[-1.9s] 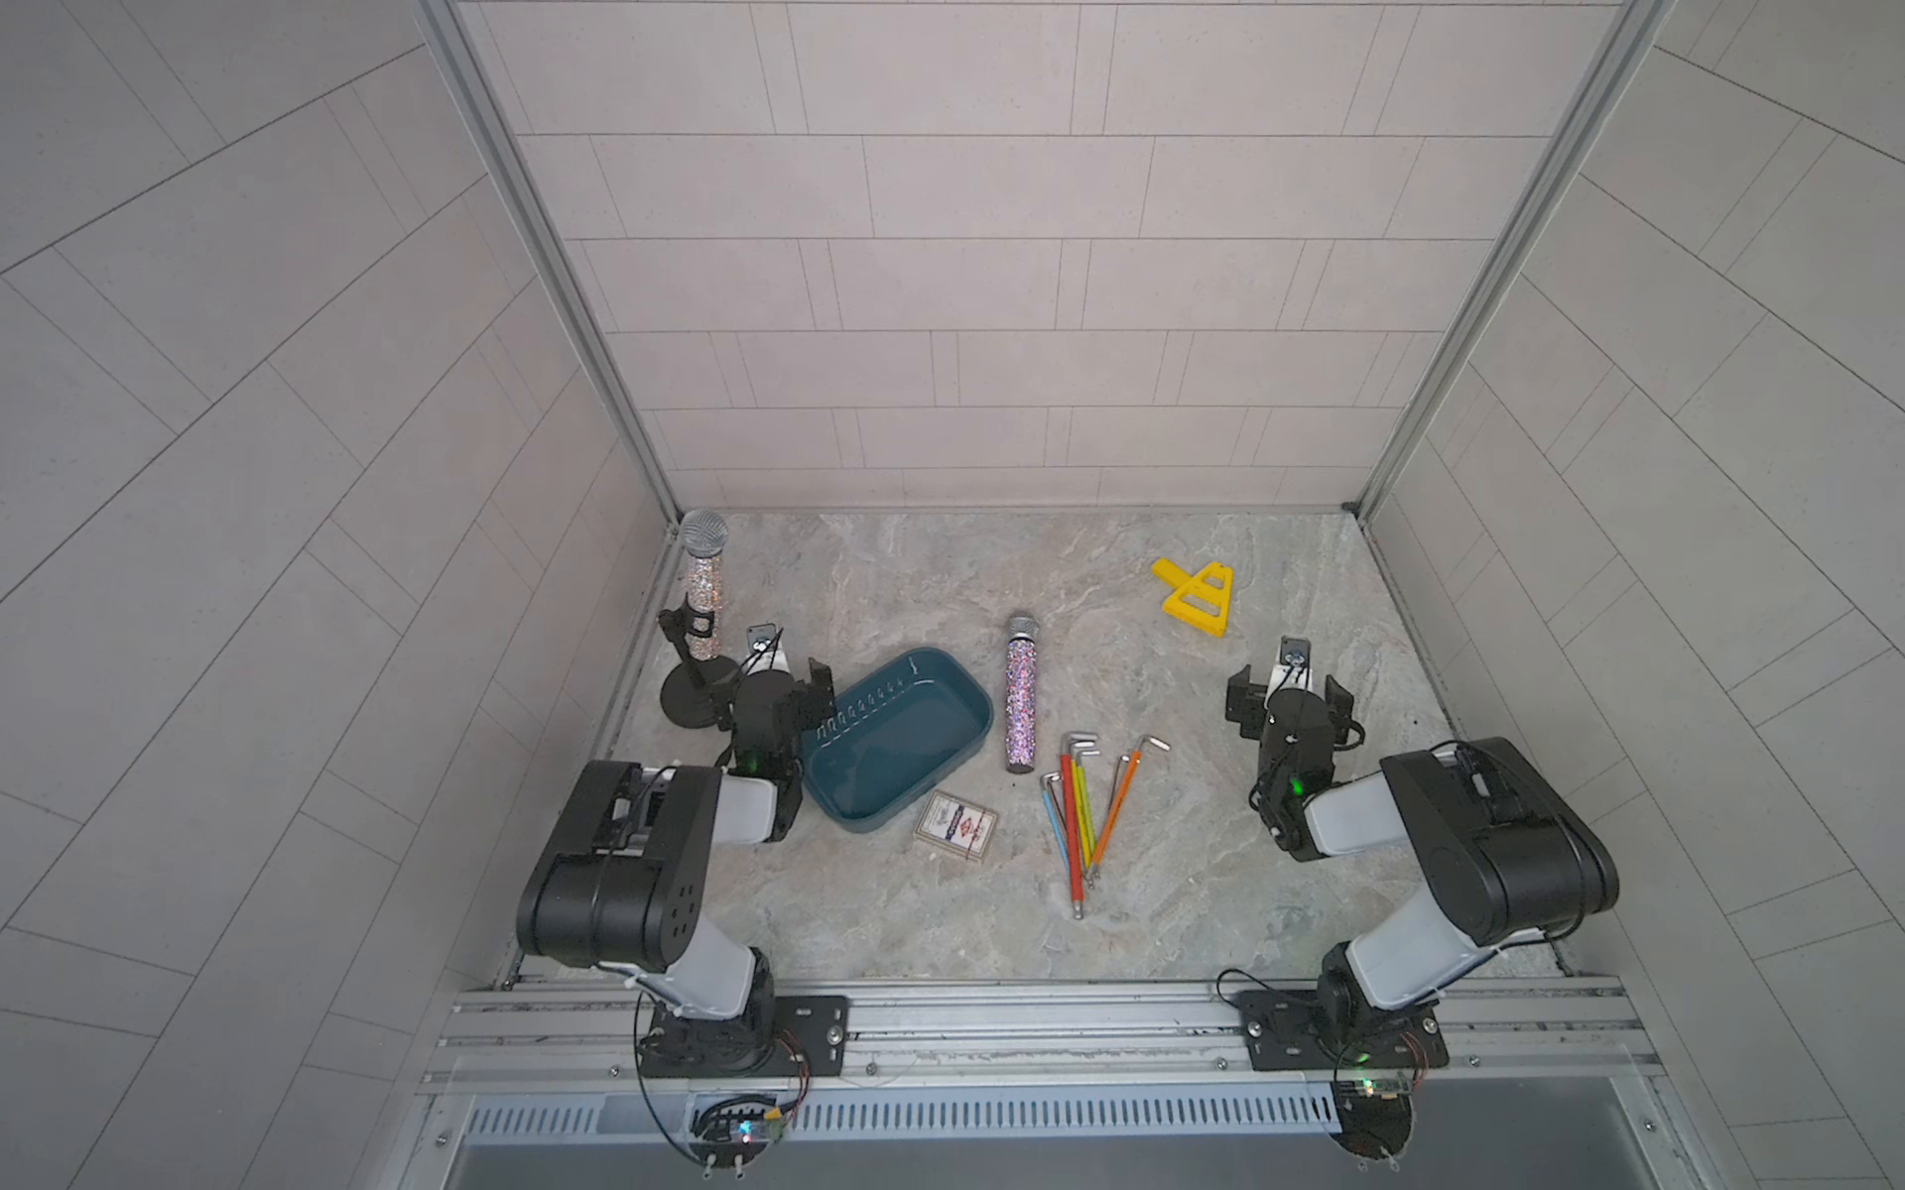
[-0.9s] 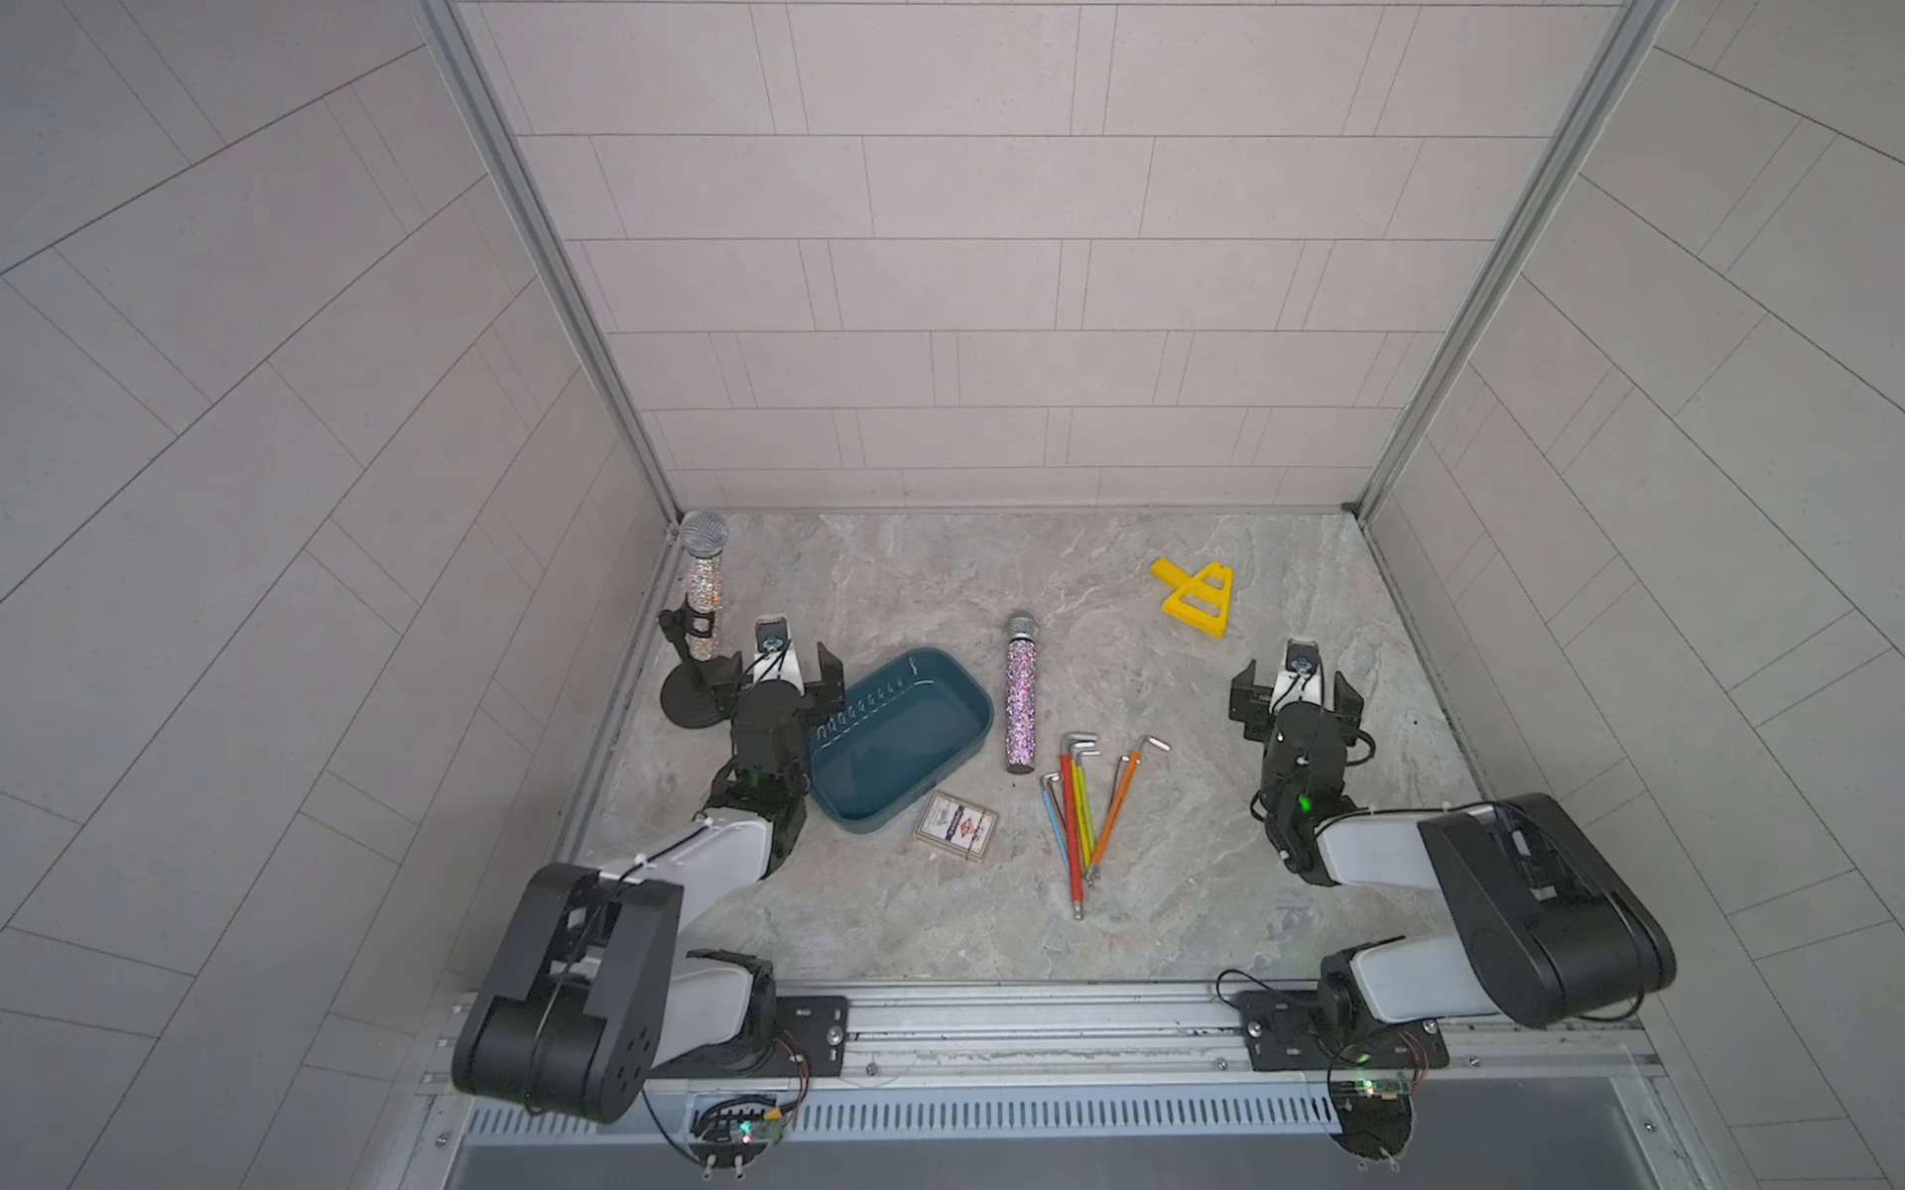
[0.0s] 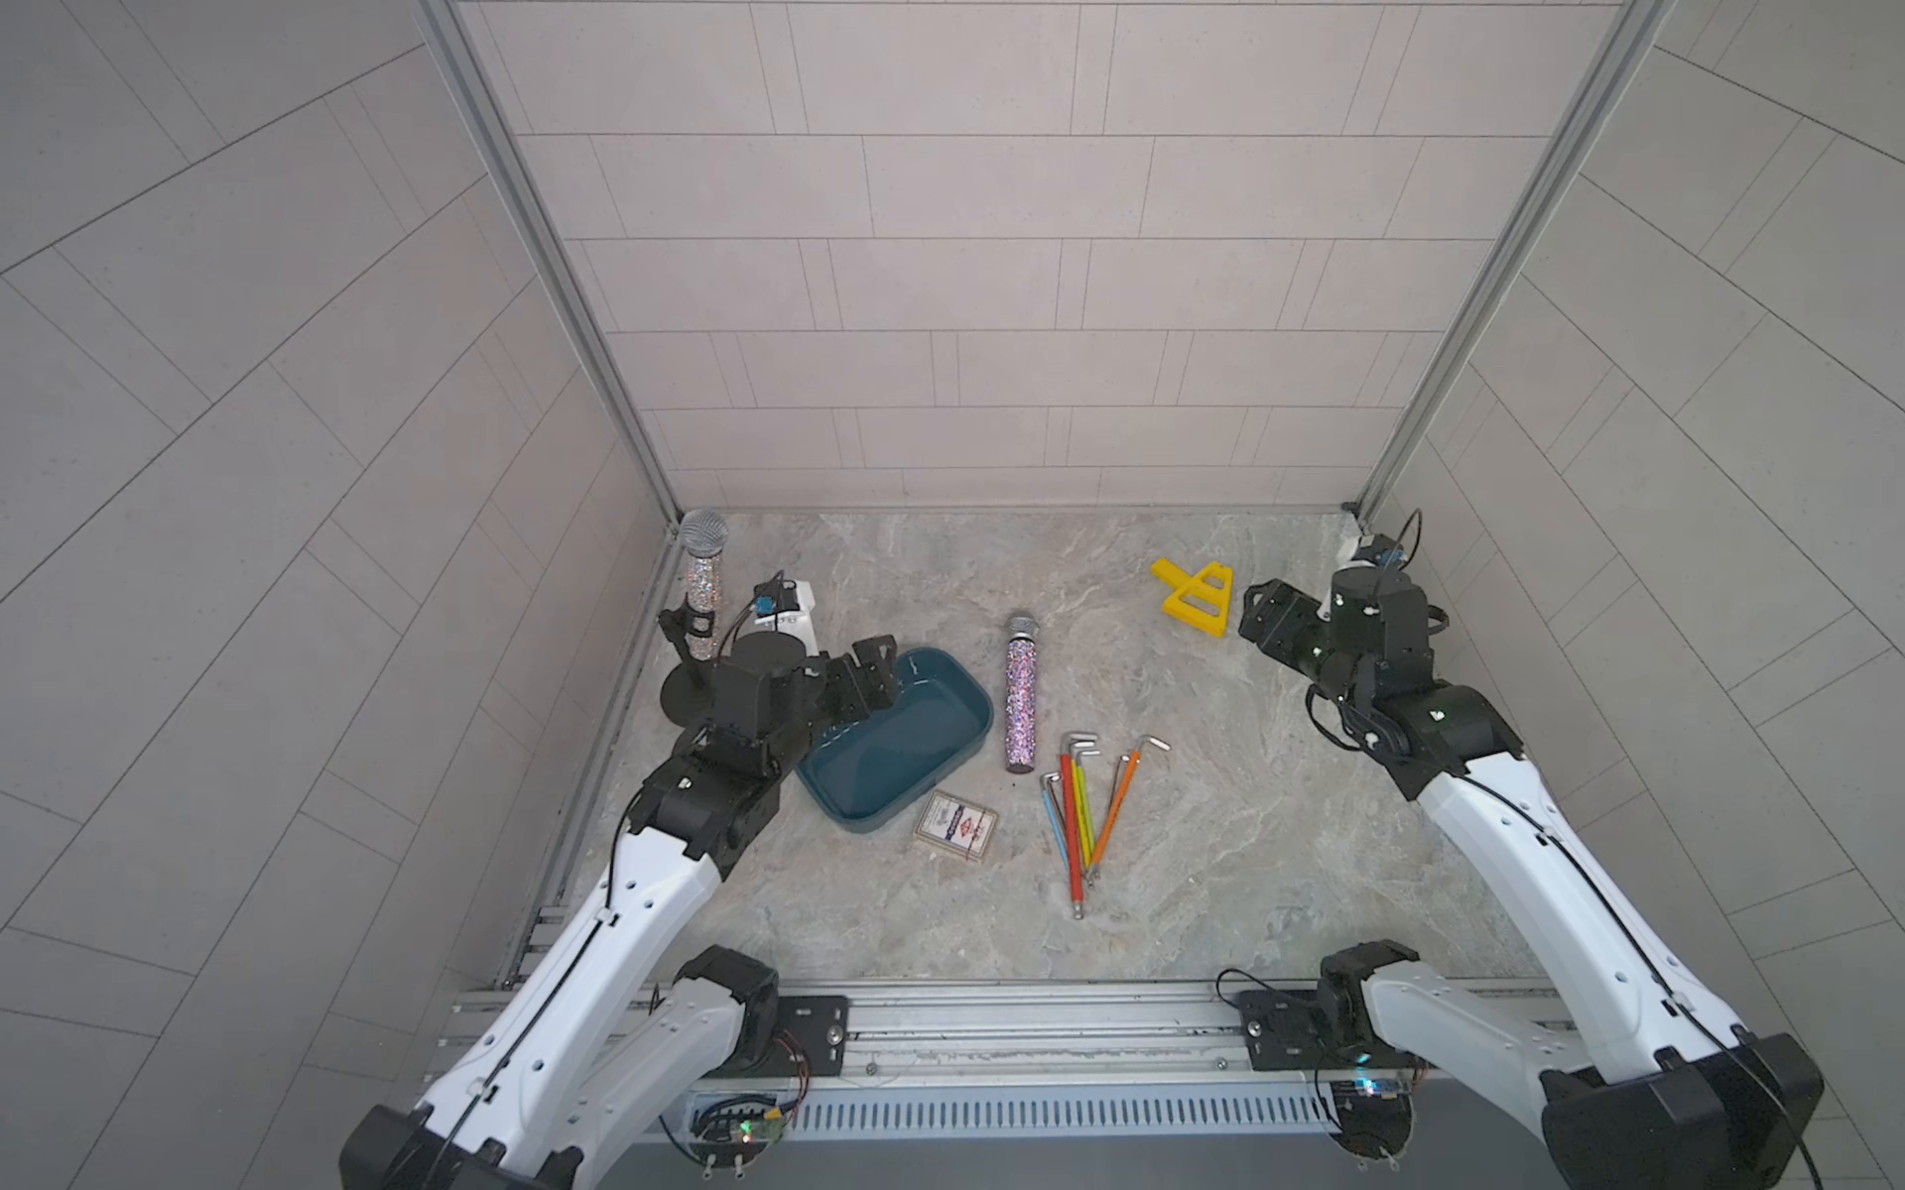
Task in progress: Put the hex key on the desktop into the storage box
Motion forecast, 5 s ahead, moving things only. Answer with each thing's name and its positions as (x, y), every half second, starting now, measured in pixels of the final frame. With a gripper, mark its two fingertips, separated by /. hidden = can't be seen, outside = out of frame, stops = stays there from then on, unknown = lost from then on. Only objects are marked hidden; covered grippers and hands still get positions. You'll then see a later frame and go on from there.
red hex key: (1072, 824) (1072, 824) (1072, 824) (1072, 824) (1072, 824) (1072, 824) (1064, 814) (1046, 789) (987, 768) (901, 748) (886, 744)
left gripper: (887, 637)/(896, 672) (906, 714)/(918, 748) (975, 776)/(1001, 797) (1057, 812)/(1089, 821) (1060, 817)/(1086, 822) (1064, 821)/(1083, 823) (1058, 814)/(1073, 815) (1040, 789)/(1055, 792) (983, 764)/(998, 768) (901, 737)/(916, 743) (886, 734)/(901, 739)
right gripper: (1244, 595)/(1253, 625) (1211, 636)/(1219, 673) (1228, 661)/(1234, 703) (1253, 675)/(1259, 717) (1266, 675)/(1272, 718) stops

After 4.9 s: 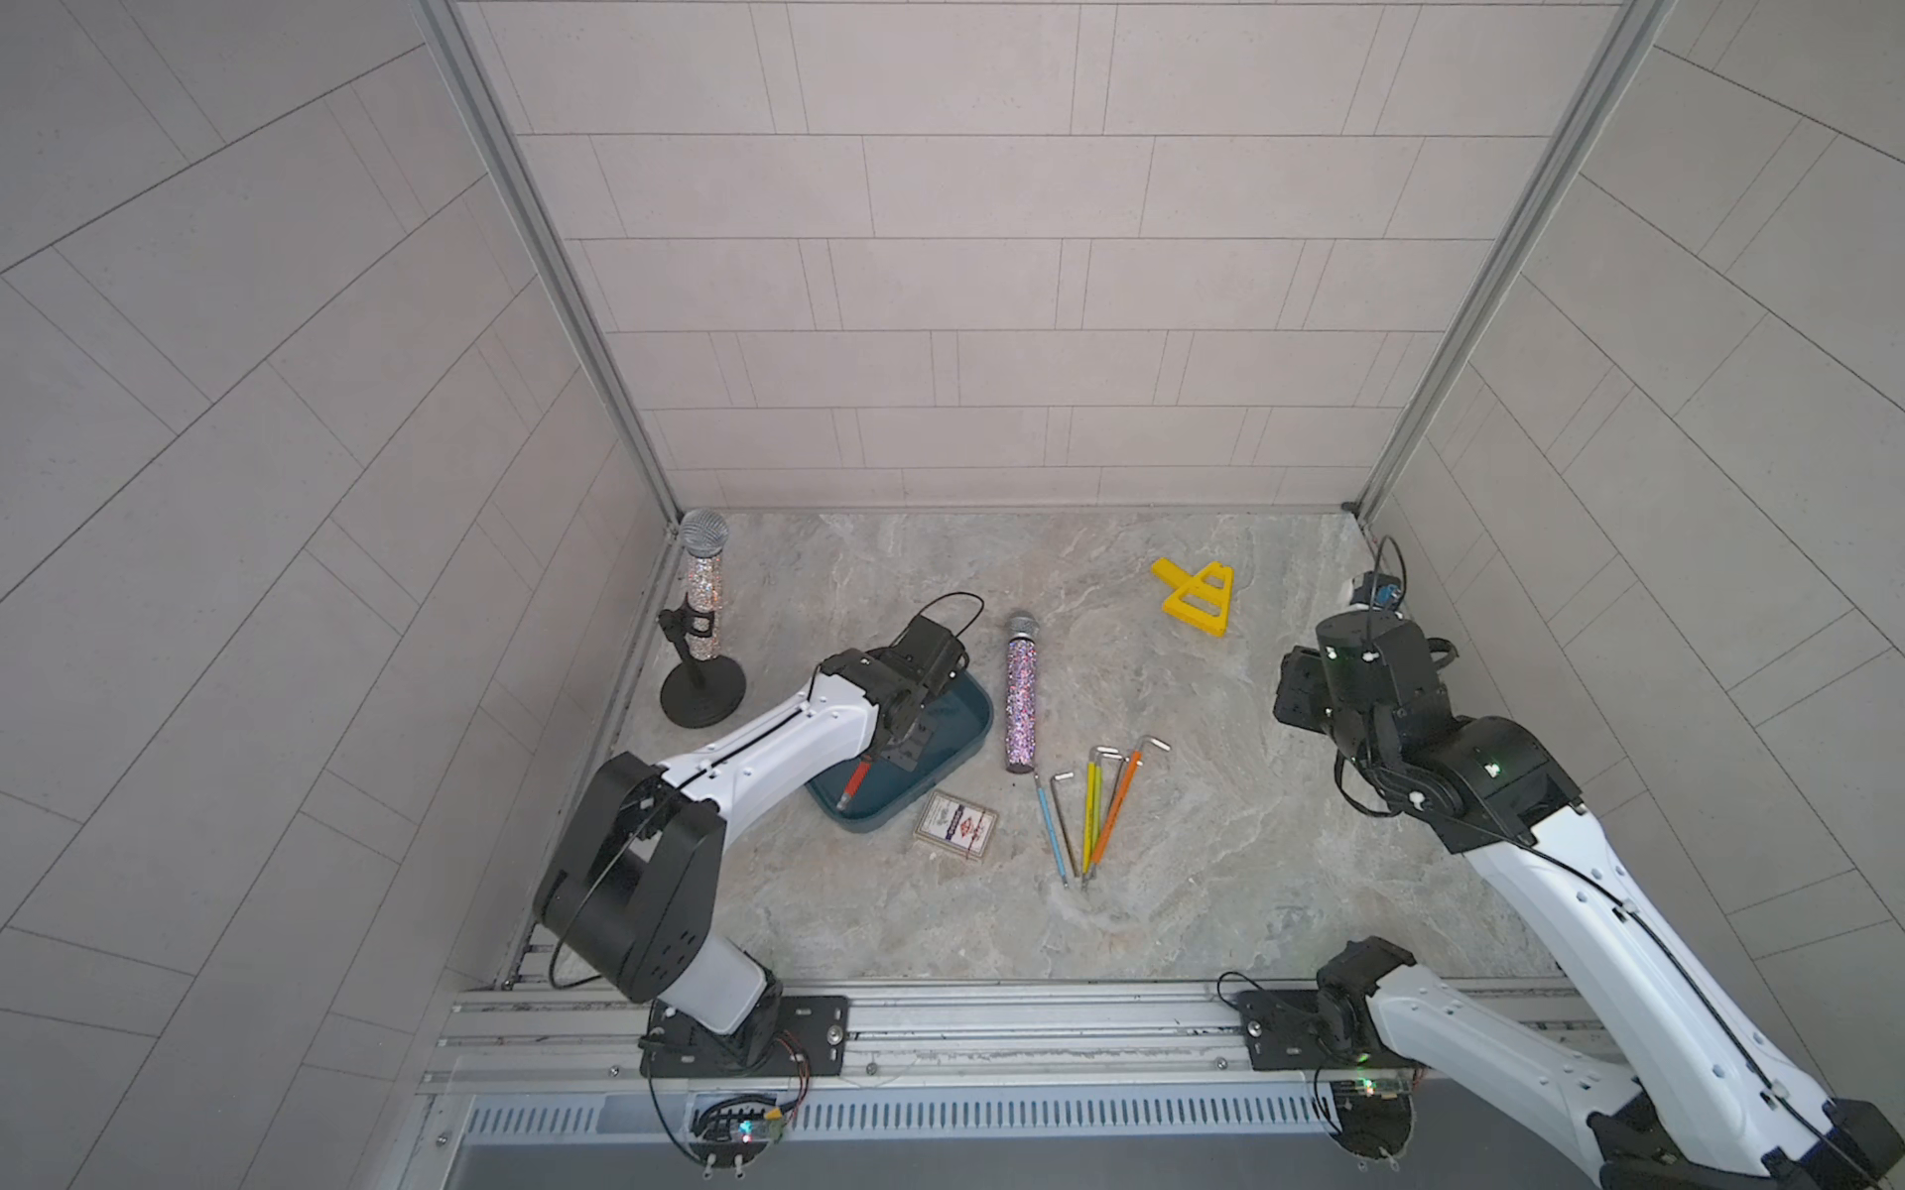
red hex key: (884, 744) (896, 747) (911, 747) stops
orange hex key: (1119, 803) (1119, 803) (1119, 803) (1119, 803) (1119, 803) (1119, 803) (1119, 803) (1119, 803) (1120, 803) (1094, 773) (1019, 715)
left gripper: (884, 732)/(899, 738) (893, 741)/(908, 744) (905, 744)/(920, 747) (914, 750)/(932, 750) (899, 732)/(935, 735) (1018, 779)/(1051, 788) (1113, 821)/(1146, 836) (1105, 821)/(1138, 836) (1104, 819)/(1129, 831) (1081, 784)/(1095, 792) (1007, 725)/(1022, 731)
right gripper: (1280, 672)/(1286, 717) (1274, 675)/(1280, 720) (1274, 675)/(1280, 720) (1271, 675)/(1277, 723) (1268, 675)/(1274, 723) (1280, 678)/(1286, 726) (1351, 657)/(1348, 717) (1346, 660)/(1341, 720) (1342, 662)/(1336, 720) stops

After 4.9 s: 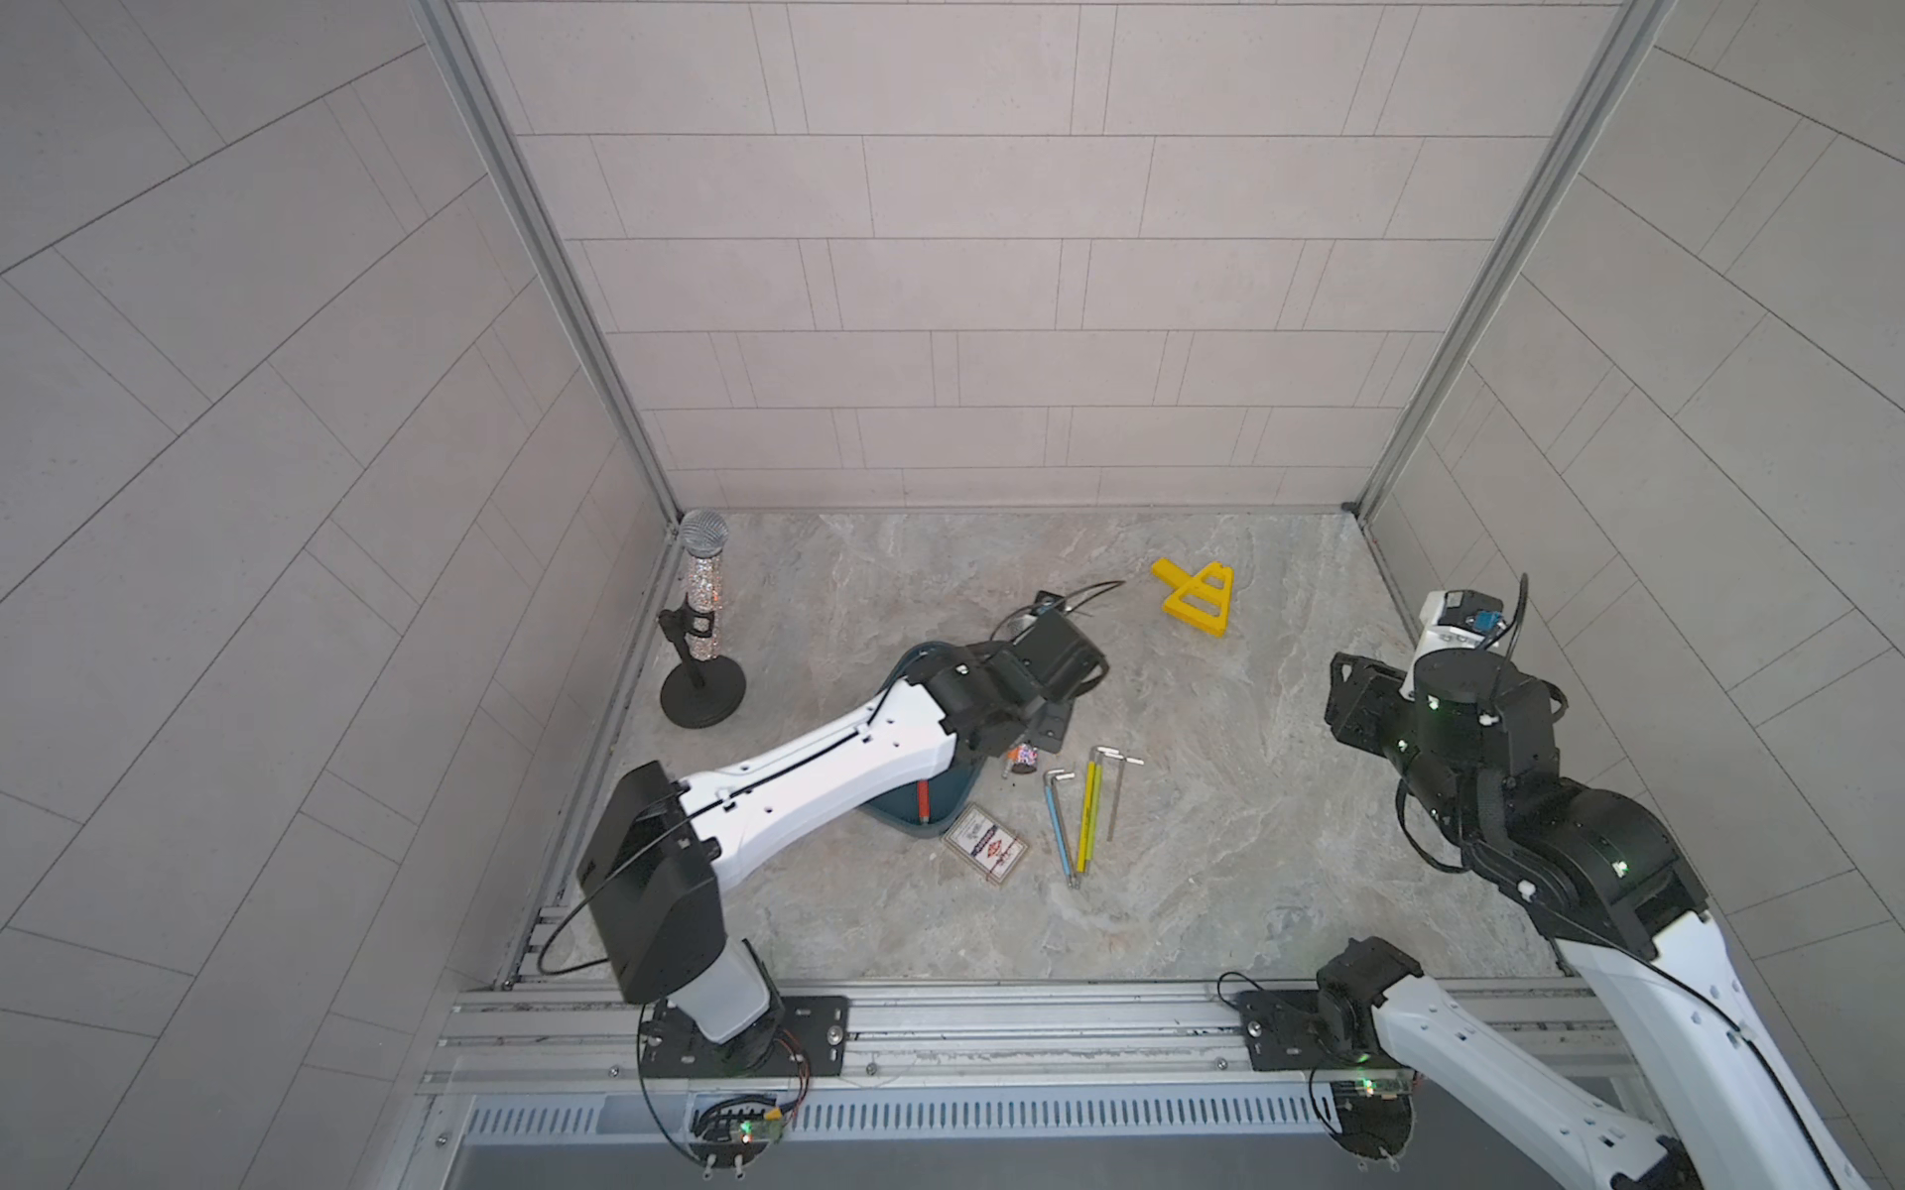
orange hex key: (1039, 711) (938, 732) stops
left gripper: (1027, 723)/(1042, 729) (929, 735)/(944, 738) (926, 731)/(949, 735) (924, 727)/(954, 733) (962, 751)/(995, 756) (1024, 785)/(1057, 788) (1073, 790)/(1106, 796) (1107, 797)/(1139, 806) stops

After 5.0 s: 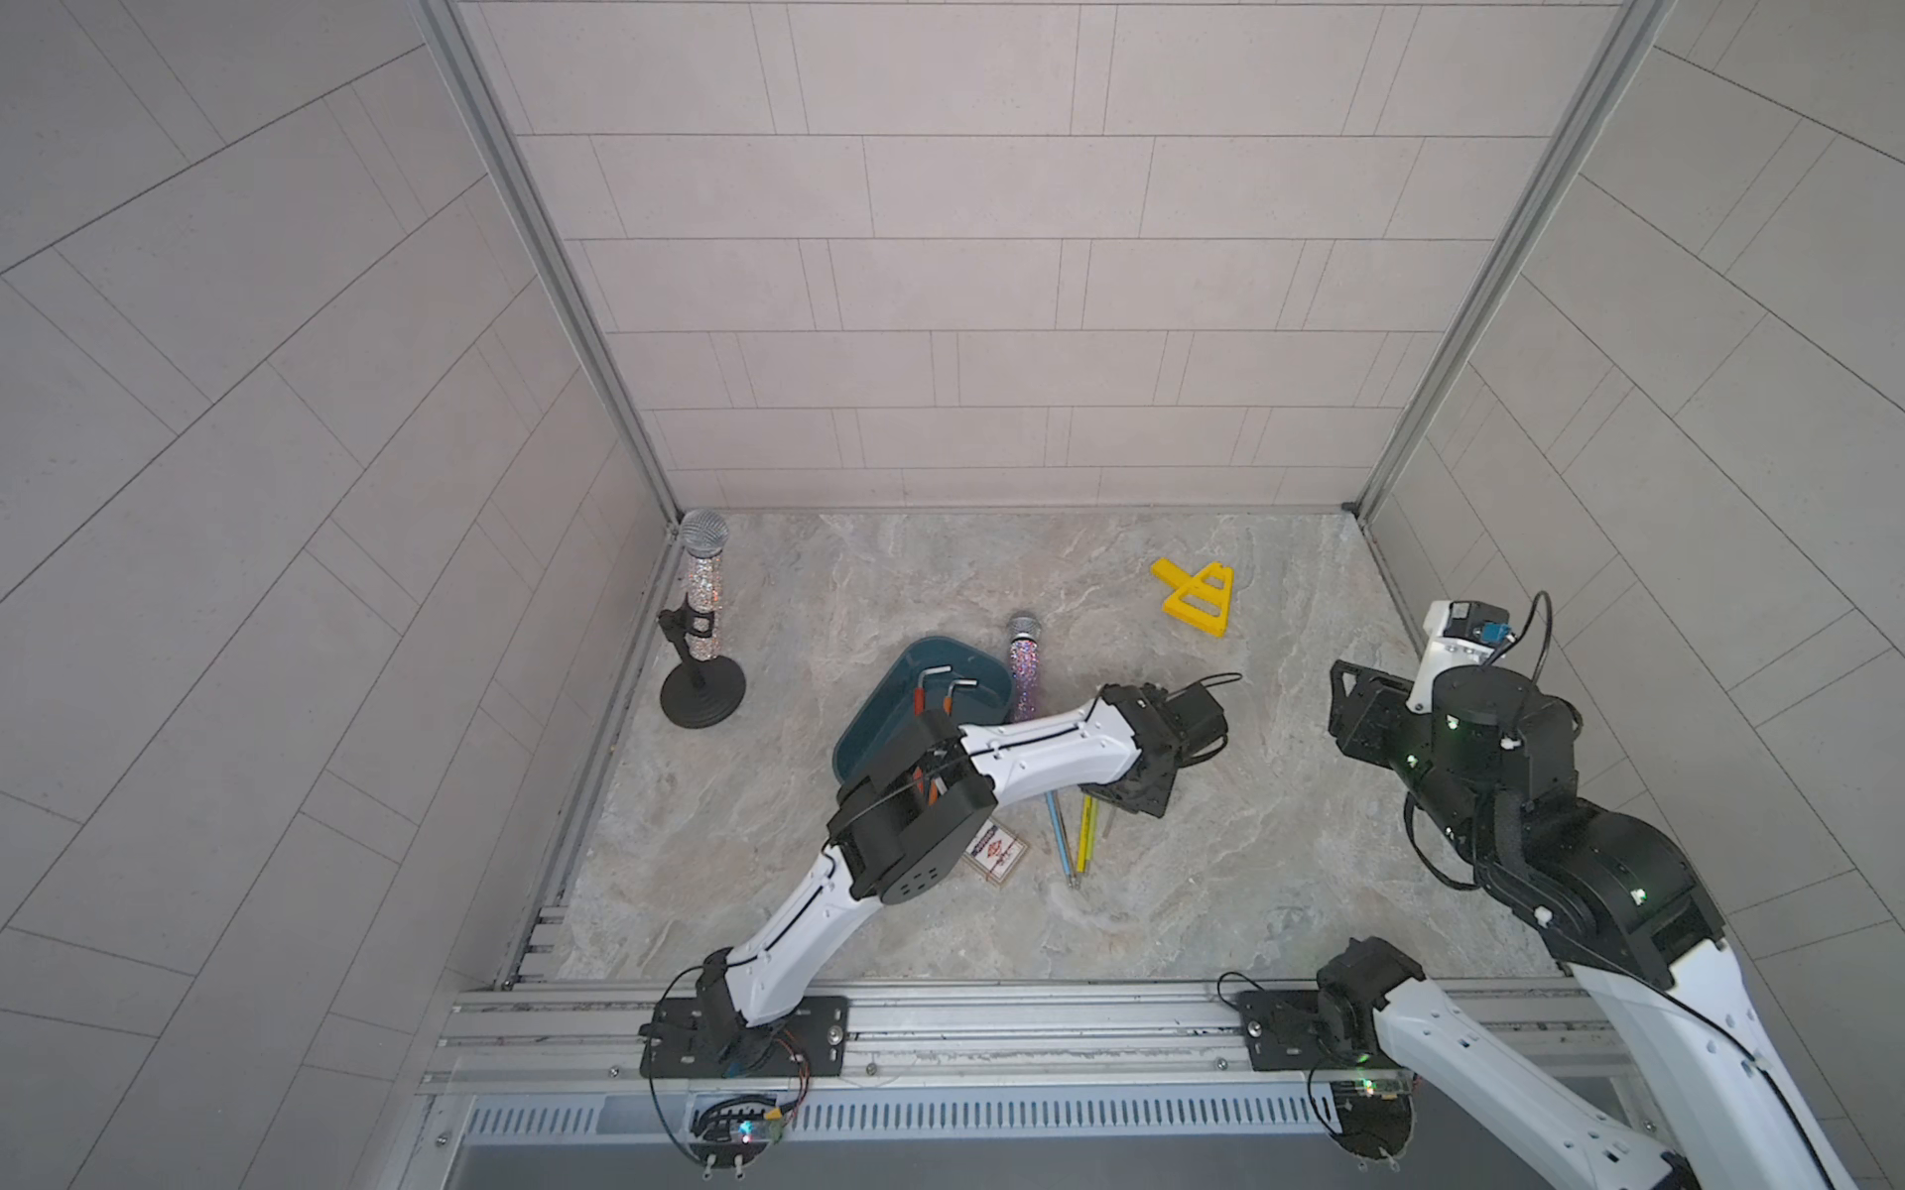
thin grey hex key: (1116, 794) (1119, 794) (1119, 794) (1119, 794) (1119, 794) (1119, 794) (1119, 794) (1119, 794) (1121, 788) (1118, 770) (1072, 708)
left gripper: (1110, 794)/(1125, 800) (1122, 776)/(1151, 784) (1121, 777)/(1154, 786) (1113, 781)/(1146, 790) (1113, 777)/(1143, 786) (1114, 780)/(1141, 788) (1116, 782)/(1134, 786) (1116, 782)/(1131, 785) (1116, 776)/(1131, 779) (1114, 758)/(1129, 761) (1069, 693)/(1083, 696)

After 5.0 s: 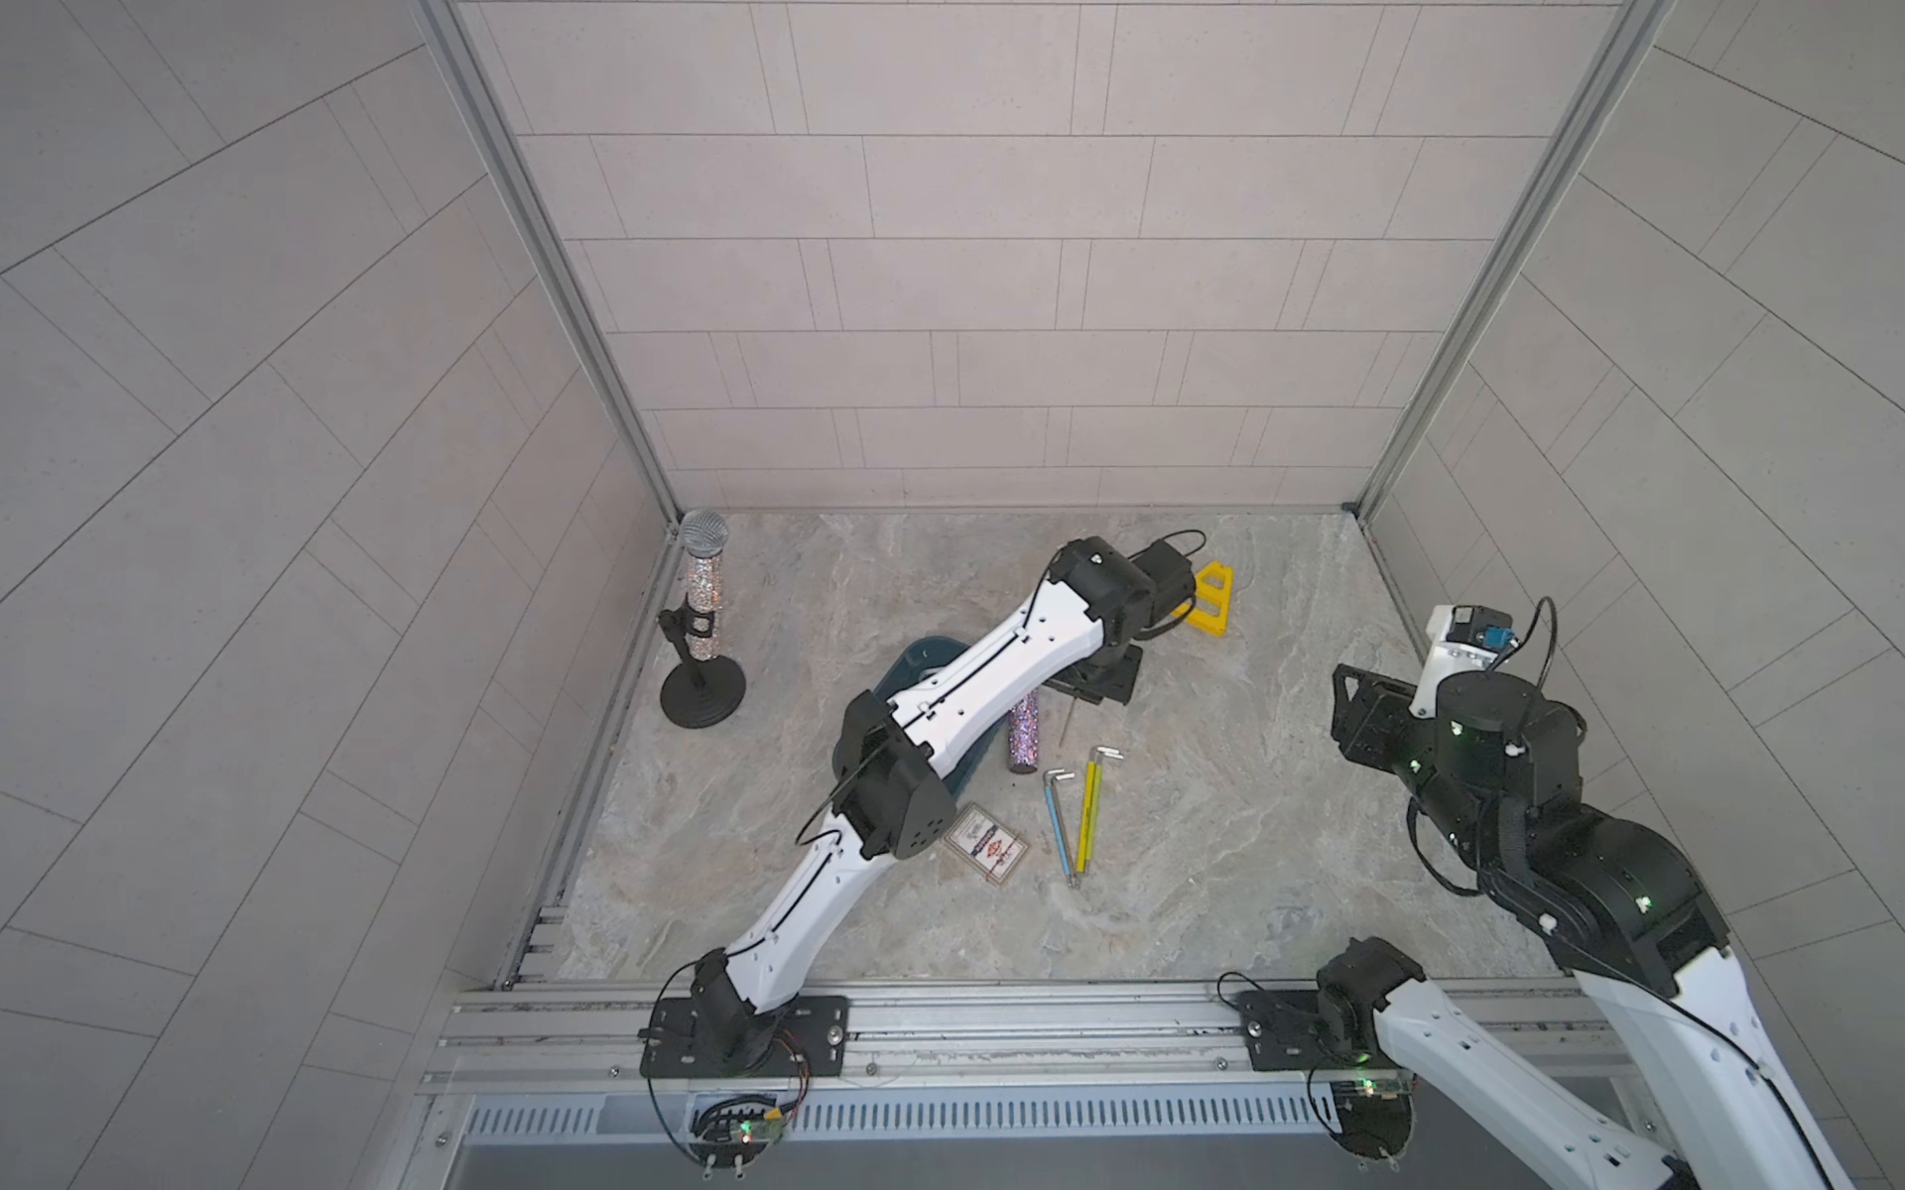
thin grey hex key: (1072, 708) (941, 687) (935, 723) (932, 733) (932, 735) hidden hidden hidden hidden hidden hidden
left gripper: (1069, 693)/(1083, 696) (935, 675)/(949, 678) (929, 714)/(944, 717) (921, 719)/(946, 722) (934, 714)/(963, 717) (986, 737)/(1016, 741) (1062, 780)/(1091, 785) (1075, 790)/(1104, 796) stops

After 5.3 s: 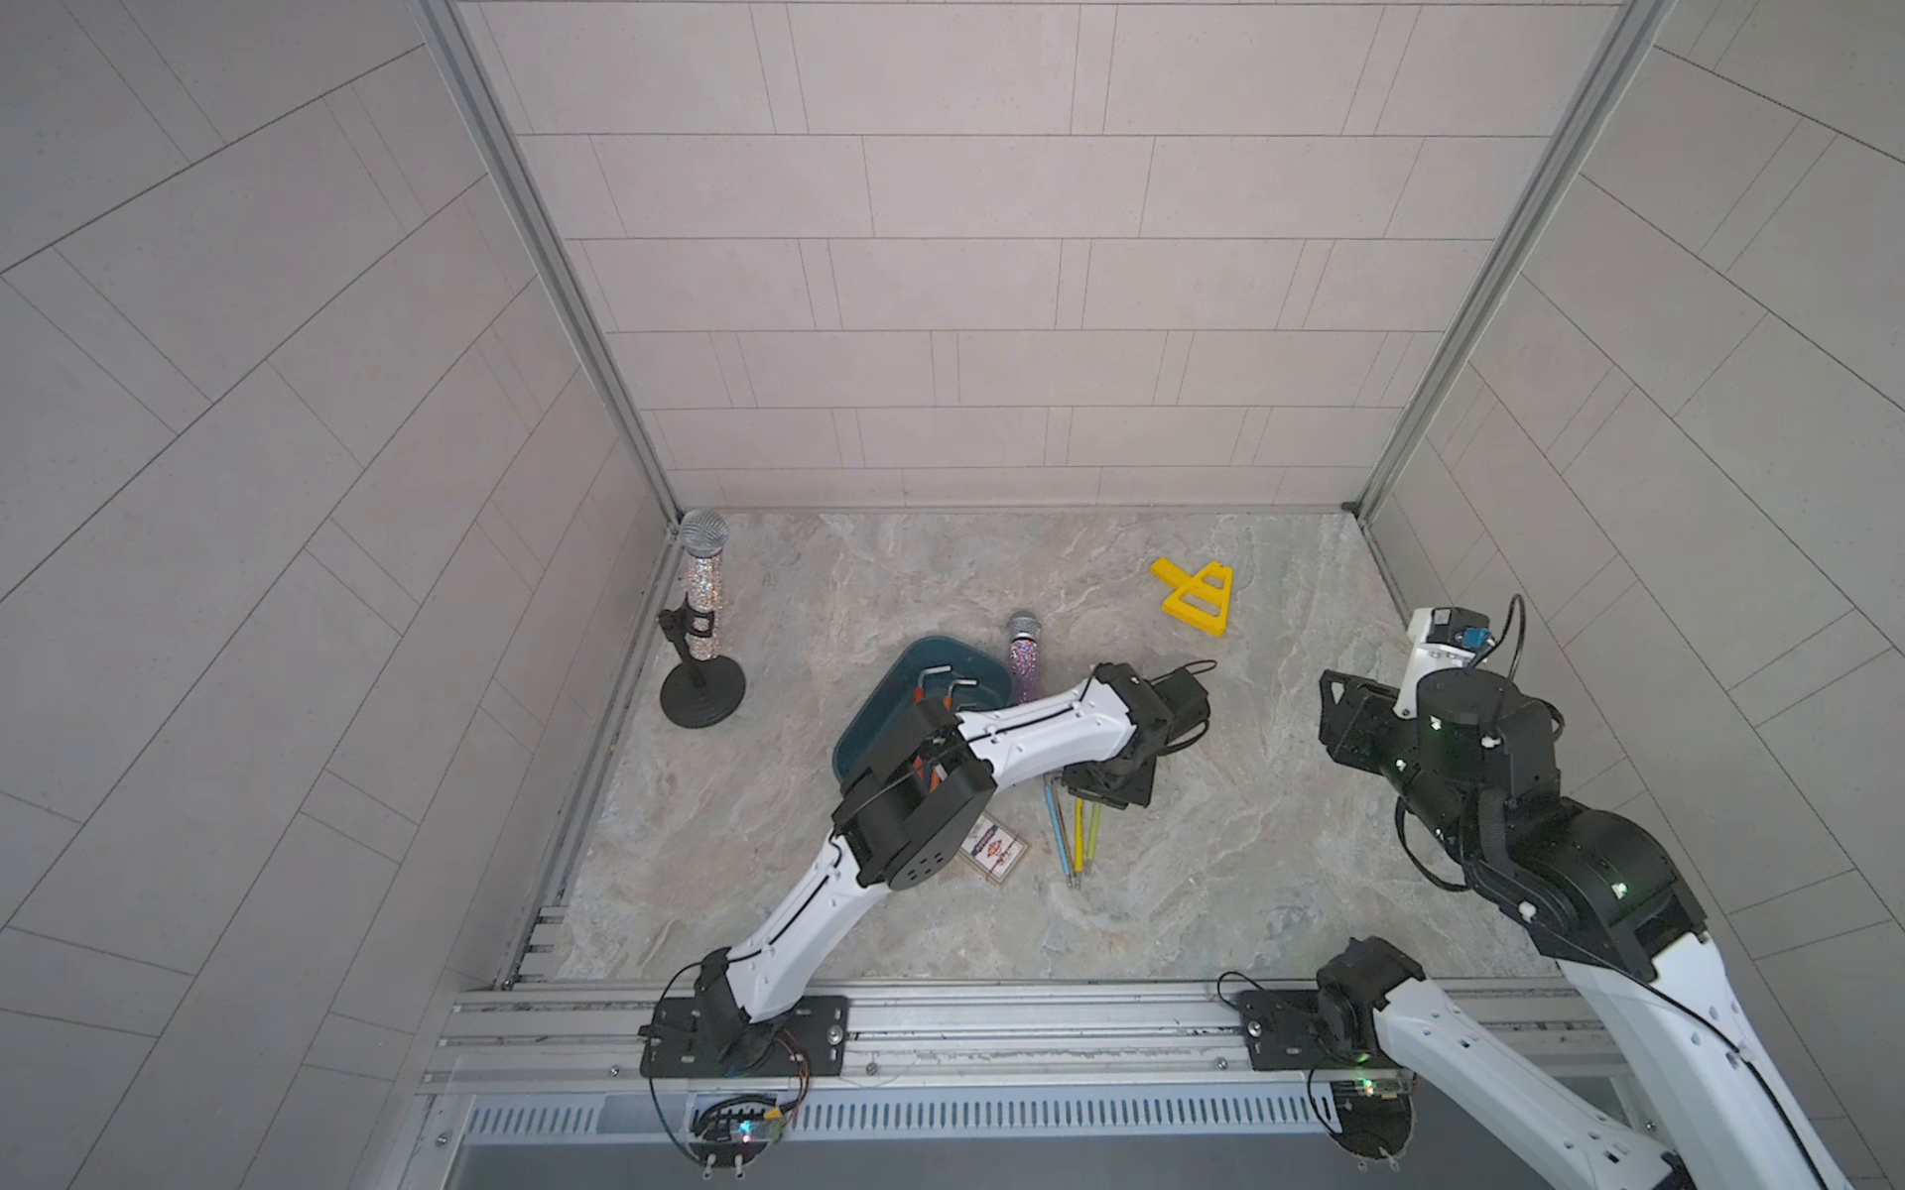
green hex key: (1089, 812) (1091, 812) (1103, 787) (1024, 745) (940, 731) (946, 747) stops
left gripper: (1083, 797)/(1104, 803) (1086, 797)/(1101, 800) (1097, 774)/(1112, 777) (1018, 732)/(1033, 735) (934, 715)/(949, 718) (938, 729)/(958, 733) (963, 718)/(991, 724) (1028, 732)/(1057, 738) (1062, 762)/(1092, 768) (1066, 786)/(1095, 792) (1066, 800)/(1095, 806)

